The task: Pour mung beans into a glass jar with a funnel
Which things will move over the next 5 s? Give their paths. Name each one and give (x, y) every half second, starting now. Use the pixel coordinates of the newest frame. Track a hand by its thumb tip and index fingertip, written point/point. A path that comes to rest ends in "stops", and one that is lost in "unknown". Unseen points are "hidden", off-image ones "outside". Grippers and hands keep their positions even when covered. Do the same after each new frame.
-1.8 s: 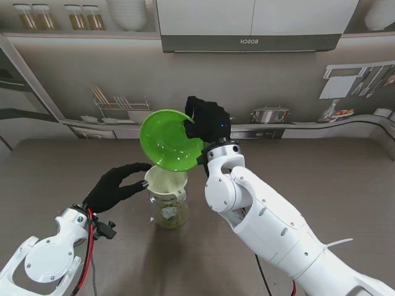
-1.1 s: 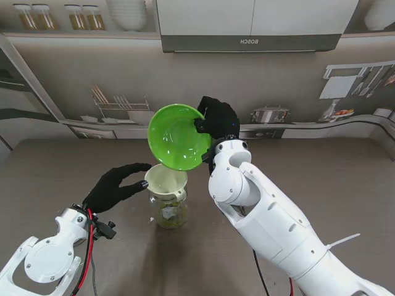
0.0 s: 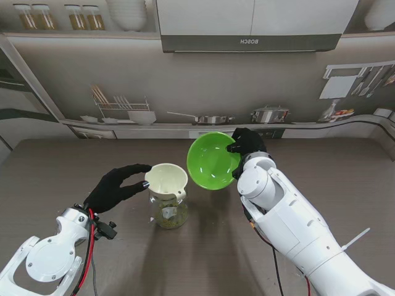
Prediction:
green plastic bowl: (214, 161) (218, 179) (219, 187) (220, 191) (221, 192) stops
left robot hand: (147, 184)/(151, 168) (147, 184)/(151, 168) (147, 184)/(151, 168) (147, 184)/(151, 169) (147, 184)/(150, 169) (147, 184)/(150, 170) (147, 184)/(150, 170) (148, 184)/(151, 170) (151, 185)/(154, 171) (154, 179)/(157, 166) (157, 170)/(158, 157)
right robot hand: (228, 149)/(234, 138) (230, 166)/(235, 155) (231, 174)/(235, 163) (233, 178)/(235, 166) (235, 181)/(237, 169) (234, 182)/(237, 171) (232, 174)/(238, 164) (230, 164)/(236, 153) (218, 167)/(221, 155) (212, 172)/(212, 159) (212, 175)/(211, 162)

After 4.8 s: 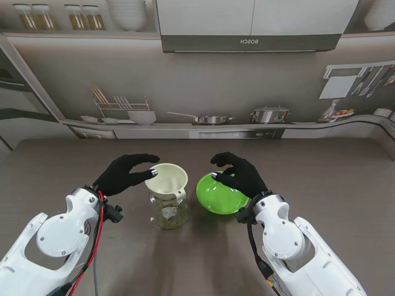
cream plastic funnel: (167, 181) (167, 181) (167, 181) (166, 181) (164, 179) (166, 180) (165, 179) (164, 177) (162, 173) (142, 165) (125, 165)
left robot hand: (156, 172)/(159, 159) (158, 168)/(158, 154) (164, 174)/(161, 160) (164, 177)/(159, 164) (163, 175)/(160, 161) (162, 179)/(160, 163) (162, 176)/(159, 162) (161, 172)/(157, 159) (160, 167)/(155, 154) (139, 158)/(132, 146) (122, 158)/(115, 146)

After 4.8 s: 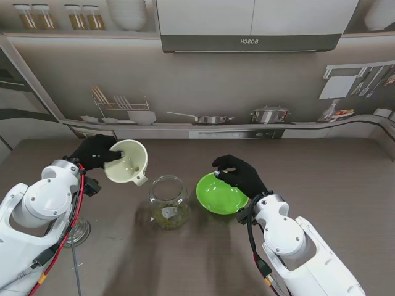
cream plastic funnel: (126, 162) (125, 171) (124, 181) (125, 188) (125, 198) (124, 206) stops
left robot hand: (123, 155)/(115, 142) (120, 163)/(114, 153) (118, 172)/(113, 163) (119, 179)/(113, 171) (119, 189)/(114, 181) (120, 196)/(114, 187) (121, 198)/(114, 187) (119, 201)/(112, 185) (106, 206)/(101, 184) (96, 216)/(93, 194) (85, 226)/(85, 203)

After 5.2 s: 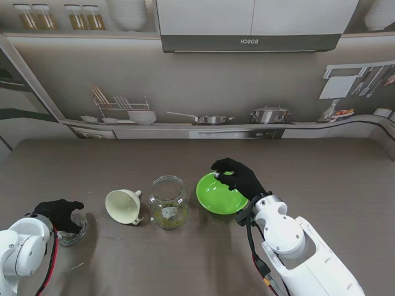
clear glass lid: (71, 230) (70, 229) (71, 230) (71, 230) (73, 230) (76, 230) (77, 230) (79, 233) (79, 234) (78, 236) (85, 224)
left robot hand: (81, 230)/(83, 207) (78, 235)/(80, 211) (78, 235)/(79, 213) (79, 235)/(79, 214) (82, 234)/(78, 214) (87, 231)/(78, 213) (89, 230)/(78, 214) (91, 231)/(77, 217) (91, 233)/(77, 219) (91, 234)/(78, 220) (97, 223)/(85, 209)

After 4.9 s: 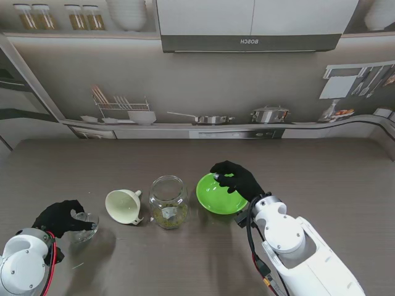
clear glass lid: (83, 227) (101, 204) (129, 183) (150, 180) (162, 182) (165, 184) stops
left robot hand: (94, 226)/(82, 212) (111, 205)/(101, 189) (139, 184)/(131, 168) (160, 183)/(154, 166) (171, 186)/(167, 167) (174, 189)/(171, 170) (176, 192)/(174, 172) (175, 194)/(176, 174) (173, 194)/(176, 174) (171, 194)/(177, 175) (172, 195)/(179, 172)

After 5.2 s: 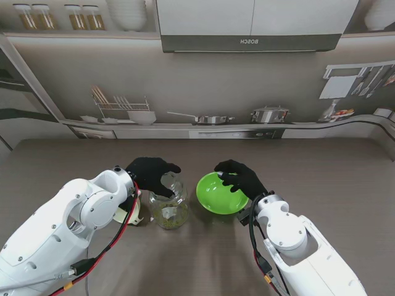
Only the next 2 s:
left robot hand: (173, 195)/(180, 171) (175, 190)/(179, 163) (165, 182)/(166, 157) (158, 188)/(158, 161) (159, 192)/(158, 165)

